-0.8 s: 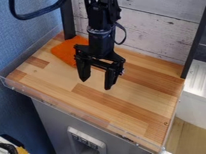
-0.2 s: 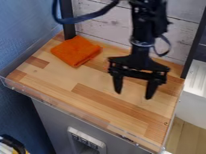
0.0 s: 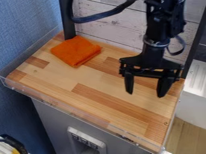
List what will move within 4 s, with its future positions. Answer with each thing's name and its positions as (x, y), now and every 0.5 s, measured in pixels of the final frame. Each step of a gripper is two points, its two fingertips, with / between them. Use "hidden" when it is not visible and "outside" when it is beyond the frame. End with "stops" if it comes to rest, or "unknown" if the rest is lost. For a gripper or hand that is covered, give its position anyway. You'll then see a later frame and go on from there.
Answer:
black robot gripper: (130, 94)/(160, 97) (141, 94)/(170, 93) (142, 97)/(170, 93) (142, 101)/(170, 97) (143, 104)/(171, 100) (144, 106)/(172, 102) (141, 109)/(169, 104) (139, 111)/(166, 106) (138, 114)/(164, 110)

